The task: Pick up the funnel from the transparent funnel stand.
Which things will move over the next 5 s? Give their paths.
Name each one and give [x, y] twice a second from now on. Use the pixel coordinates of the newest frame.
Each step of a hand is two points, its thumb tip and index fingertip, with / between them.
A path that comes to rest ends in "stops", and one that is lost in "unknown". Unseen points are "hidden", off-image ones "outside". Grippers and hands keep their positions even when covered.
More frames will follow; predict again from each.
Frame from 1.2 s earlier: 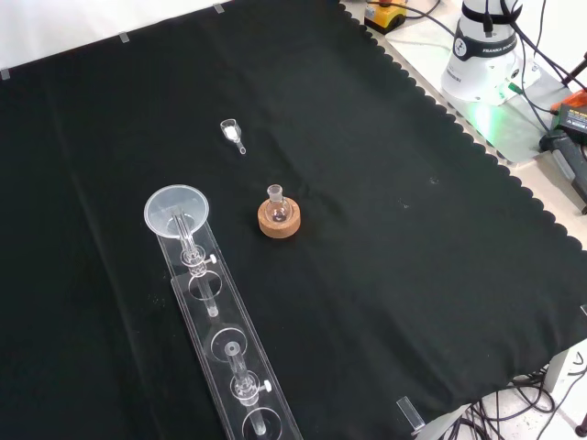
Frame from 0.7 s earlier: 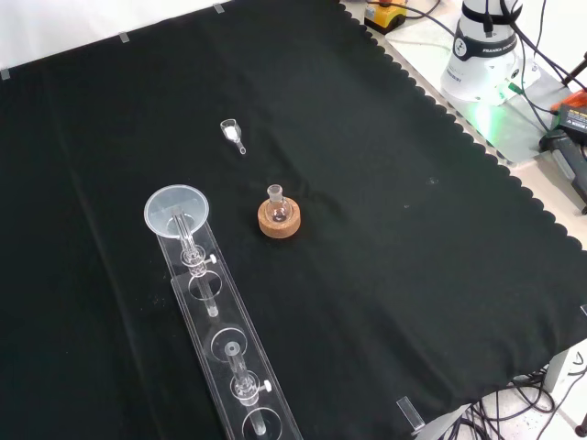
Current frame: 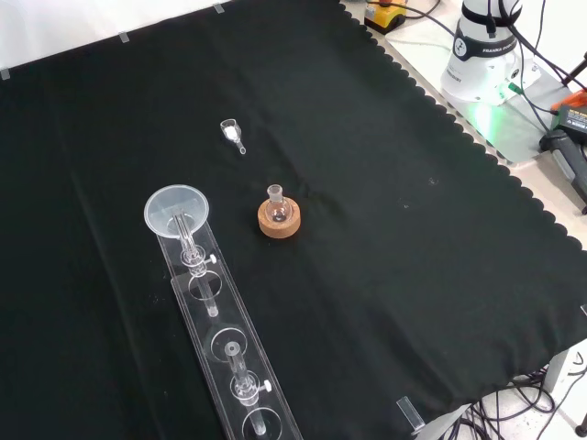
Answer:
white five-fingered robot hand: outside outside outside [223, 52]/[123, 29] [208, 118]/[109, 103] [216, 166]/[121, 159] [225, 203]/[132, 194] [226, 239]/[133, 224] [215, 232]/[125, 215] [207, 240]/[118, 220] [206, 256]/[117, 231]

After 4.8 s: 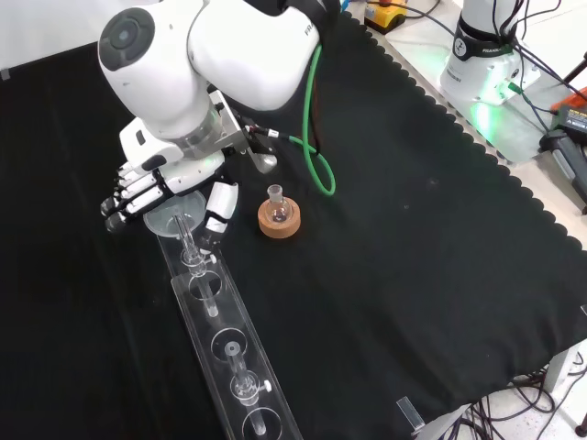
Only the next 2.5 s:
translucent plastic funnel: [177, 215] [178, 217] [193, 210] [208, 203] [212, 158] [217, 113]
transparent acrylic funnel stand: [228, 336] [230, 341] [230, 335] [230, 328] [227, 324] [224, 320]
glass tube with white stopcock: [196, 264] [201, 267] [208, 259] [216, 251] [211, 247] [206, 244]
glass tube with white stopcock: [246, 388] [249, 396] [241, 389] [233, 382] [230, 378] [227, 373]
white five-fingered robot hand: [205, 251]/[113, 229] [207, 264]/[123, 235] [216, 254]/[143, 221] [226, 244]/[163, 208] [227, 194]/[166, 159] [229, 144]/[169, 110]

